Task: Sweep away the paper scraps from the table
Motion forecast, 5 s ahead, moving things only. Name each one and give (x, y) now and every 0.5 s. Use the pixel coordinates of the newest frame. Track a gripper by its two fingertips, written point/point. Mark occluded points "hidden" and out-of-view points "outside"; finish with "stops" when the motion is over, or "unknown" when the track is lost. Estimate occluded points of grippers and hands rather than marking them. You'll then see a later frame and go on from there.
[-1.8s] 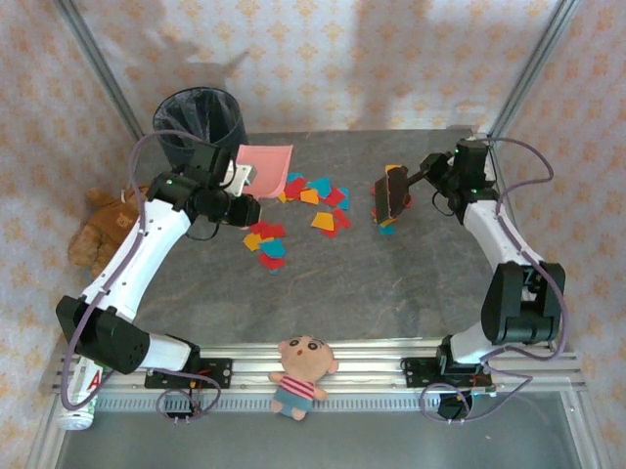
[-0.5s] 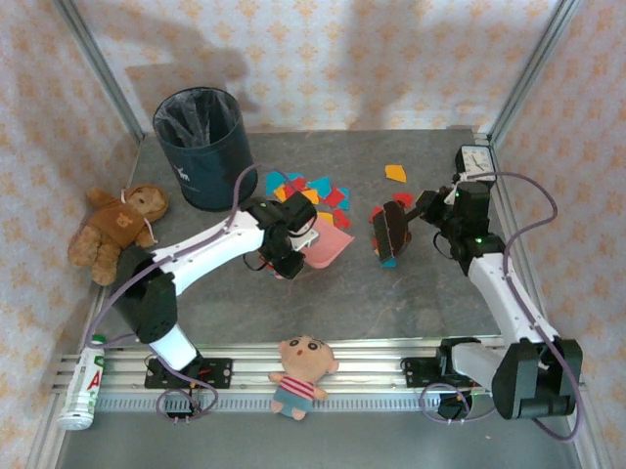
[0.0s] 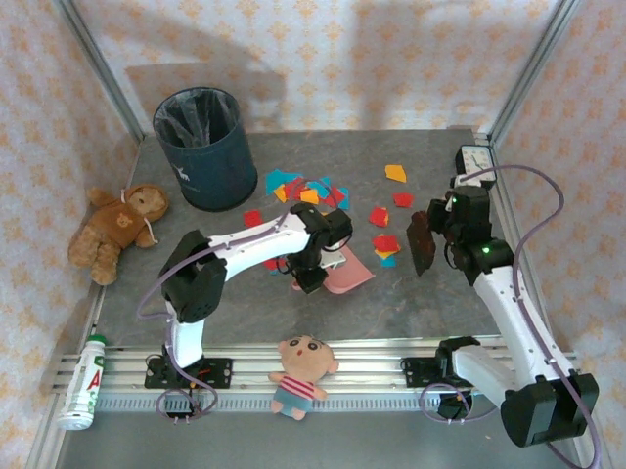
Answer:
pink dustpan: (340, 271) (344, 274) (351, 272) (356, 269) (354, 270) (348, 265) stops
brown hand brush: (424, 238) (426, 247) (411, 243) (395, 249) (398, 241) (411, 224) (404, 209) (394, 212) (398, 218) (404, 222) (411, 227)
red paper scrap: (379, 216) (379, 216) (379, 216) (379, 216) (379, 216) (379, 216) (379, 216) (371, 226) (365, 236) (360, 246) (354, 256)
red paper scrap: (385, 242) (385, 242) (380, 243) (365, 250) (360, 253) (352, 248) (350, 247) (350, 247) (347, 251) (344, 257) (340, 262)
blue paper scrap: (387, 261) (387, 261) (385, 261) (373, 267) (369, 270) (361, 264) (360, 262) (360, 262) (355, 265) (350, 269) (344, 273)
robot's left gripper: (304, 283)/(307, 288) (308, 284)/(311, 289) (315, 280)/(318, 285) (320, 278)/(323, 283) (318, 278)/(321, 283) (310, 275)/(314, 280) stops
robot's right gripper: (437, 204)/(445, 206) (431, 214)/(439, 215) (413, 211)/(421, 211) (399, 216)/(406, 215) (409, 209)/(416, 208) (418, 193)/(426, 193) (402, 173)/(410, 172) (389, 182)/(396, 180) (375, 199)/(382, 197) (383, 201)/(391, 199) (411, 195)/(420, 195)

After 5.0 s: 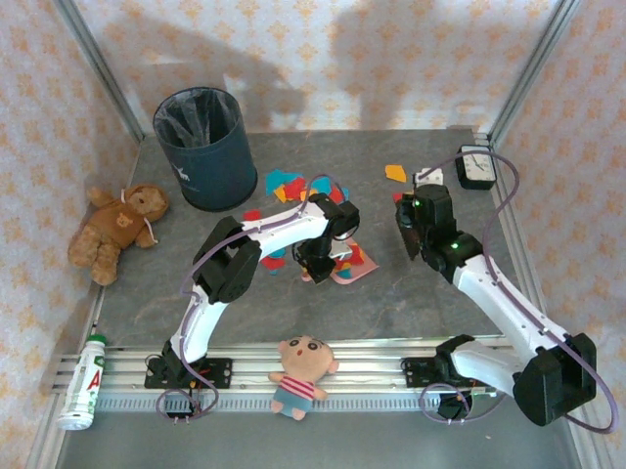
brown hand brush: (411, 227) (422, 213) (423, 205) (408, 203) (393, 210) (383, 222) (376, 231) (385, 225) (410, 198) (421, 179) (414, 162)
red paper scrap: (402, 199) (402, 199) (398, 202) (387, 210) (374, 222) (362, 235) (356, 246) stops
robot's right gripper: (411, 195)/(419, 195) (432, 177)/(441, 178) (419, 162)/(426, 162) (400, 169)/(408, 167) (388, 184)/(395, 182) (380, 195)/(387, 193) (376, 203)/(383, 201) (392, 196)/(399, 195) (420, 168)/(428, 169) (426, 141)/(434, 142) (412, 128)/(419, 128)

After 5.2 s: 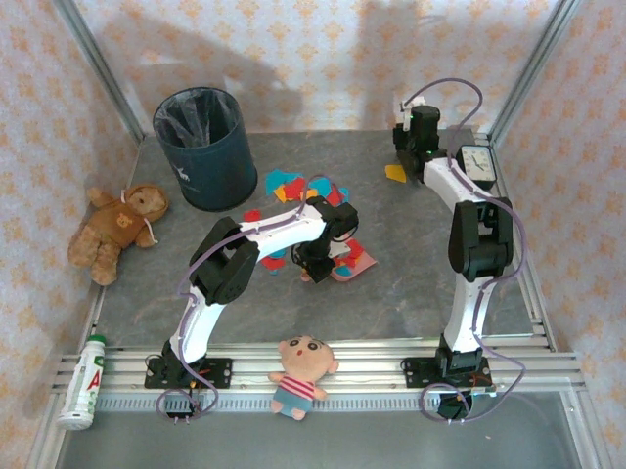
brown hand brush: (408, 155) (397, 165) (386, 190) (385, 201) (383, 208) (378, 216) (377, 220) (380, 224) (395, 223) (383, 221) (371, 222)
yellow paper scrap: (395, 173) (383, 183) (372, 208) (362, 218) (360, 222) (356, 231) (356, 239) (356, 245) stops
robot's right gripper: (403, 127)/(410, 126) (390, 140)/(396, 138) (378, 164)/(385, 161) (383, 172)/(390, 170) (379, 176)/(386, 174) (371, 191)/(377, 188) (368, 199)/(374, 197) (387, 189)/(394, 188) (397, 193)/(405, 192) (383, 188)/(390, 187) (370, 193)/(377, 191)

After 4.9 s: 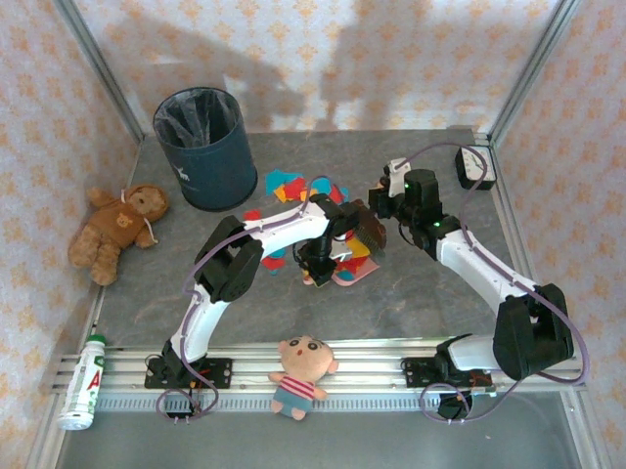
pink dustpan: (346, 264) (347, 263) (347, 263) (347, 263) (347, 262) (345, 252) (336, 219) (312, 168) (289, 126) (258, 111) (231, 96)
brown hand brush: (371, 222) (373, 221) (376, 221) (375, 223) (373, 228) (389, 218) (400, 222) (396, 229) (390, 234) (386, 238) (384, 240)
yellow paper scrap: (357, 247) (356, 250) (355, 252) (355, 253) (355, 255) (354, 245) (343, 210) (318, 158) (293, 116) (257, 100) (228, 88)
red paper scrap: (353, 256) (353, 257) (352, 257) (352, 257) (350, 258) (348, 248) (337, 214) (312, 163) (289, 122) (257, 107) (231, 97)
red paper scrap: (350, 266) (351, 265) (351, 265) (351, 265) (349, 265) (344, 255) (334, 223) (310, 175) (288, 136) (259, 118) (234, 103)
red paper scrap: (341, 265) (342, 264) (342, 264) (342, 264) (342, 264) (338, 255) (328, 223) (304, 177) (282, 139) (252, 122) (230, 107)
blue paper scrap: (345, 275) (346, 274) (346, 274) (346, 273) (346, 273) (344, 263) (335, 231) (314, 182) (296, 142) (267, 122) (243, 103)
robot's left gripper: (313, 279)/(316, 284) (313, 278)/(317, 282) (313, 278)/(317, 282) (313, 278)/(317, 282) (313, 277)/(317, 281) (311, 273)/(315, 277) (304, 245)/(308, 249) (279, 202)/(284, 205) (267, 165)/(274, 167) (245, 150)/(251, 150) (239, 140)/(245, 137)
robot's right gripper: (372, 192)/(379, 190) (370, 196)/(376, 194) (383, 189)/(390, 188) (373, 191)/(379, 190) (370, 198)/(376, 196) (391, 187)/(398, 186) (407, 189)/(415, 189) (400, 198)/(408, 198) (393, 203)/(400, 202) (389, 207)/(396, 206) (389, 206)/(396, 206)

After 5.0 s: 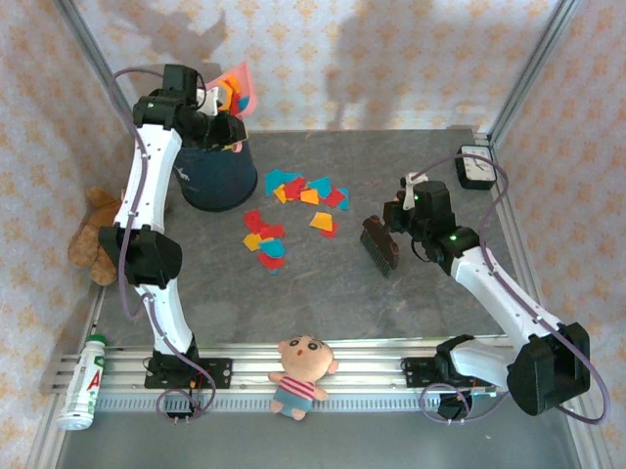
pink dustpan: (231, 96) (227, 90) (222, 85) (216, 85) (210, 85) (203, 82) (201, 82) (205, 95) (207, 120) (202, 150) (208, 155)
brown hand brush: (384, 240) (384, 240) (384, 239) (384, 239) (384, 239) (384, 240) (383, 239) (368, 231) (326, 226) (280, 225) (281, 228)
yellow paper scrap: (228, 88) (219, 87) (212, 88) (210, 90) hidden hidden hidden hidden hidden hidden hidden
red paper scrap: (231, 97) (225, 95) (220, 94) (218, 95) hidden hidden hidden hidden hidden hidden hidden
red paper scrap: (234, 103) (228, 99) (222, 97) (220, 97) hidden hidden hidden hidden hidden hidden hidden
blue paper scrap: (243, 103) (234, 96) (229, 92) hidden hidden hidden hidden hidden hidden hidden hidden
robot's left gripper: (239, 140)/(245, 137) (239, 128)/(243, 125) (240, 124)/(242, 119) (240, 116)/(241, 110) (238, 113)/(237, 107) (232, 101)/(228, 96) (230, 100)/(226, 94) (233, 123)/(234, 118) (221, 171)/(227, 168) (208, 198)/(215, 197) (211, 204)/(217, 203)
robot's right gripper: (389, 206)/(396, 206) (389, 205)/(396, 205) (389, 205)/(396, 205) (389, 205)/(397, 205) (390, 205)/(398, 205) (390, 205)/(397, 205) (390, 205)/(397, 206) (384, 196)/(391, 197) (342, 189)/(348, 191) (297, 185)/(302, 187) (297, 190)/(302, 193)

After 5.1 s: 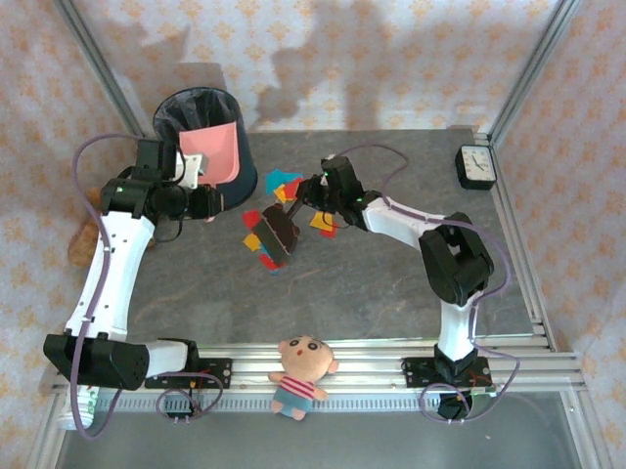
pink dustpan: (209, 156) (230, 164) (270, 186) (299, 219) (316, 267) (318, 283) (327, 282) (334, 279) (334, 275) (328, 269) (321, 263)
brown hand brush: (281, 229) (324, 228) (355, 223) (363, 220) (402, 231) (396, 239) (386, 244) (377, 247) (371, 247) (380, 236) (389, 224)
yellow paper scrap: (253, 241) (298, 239) (336, 234) (340, 234) (340, 234) (340, 234) (340, 234) (340, 234) hidden hidden (342, 234)
blue paper scrap: (272, 248) (315, 247) (354, 244) (357, 245) (357, 245) (357, 245) (356, 246) (351, 252) (342, 255) (334, 252) (326, 248)
red paper scrap: (271, 261) (315, 260) (354, 255) (355, 255) (355, 255) (355, 255) (354, 256) (350, 262) (344, 266) (336, 261) (329, 257)
yellow paper scrap: (322, 221) hidden hidden hidden (354, 211) stops
robot's left gripper: (212, 205)/(219, 204) (228, 210)/(234, 210) (254, 228)/(260, 230) (271, 254)/(276, 257) (278, 286)/(282, 291) (282, 297)/(286, 301) (291, 296)/(295, 300) (299, 291)/(302, 296) (300, 289)/(304, 293) (284, 285)/(288, 289) (283, 278)/(287, 282)
robot's right gripper: (299, 191)/(305, 193) (339, 192)/(346, 193) (362, 188)/(370, 188) (372, 186)/(380, 186) (404, 201)/(412, 200) (393, 209)/(401, 208) (382, 212)/(390, 210) (373, 216)/(381, 214) (365, 220)/(372, 217) (386, 201)/(393, 201) (388, 189)/(396, 188)

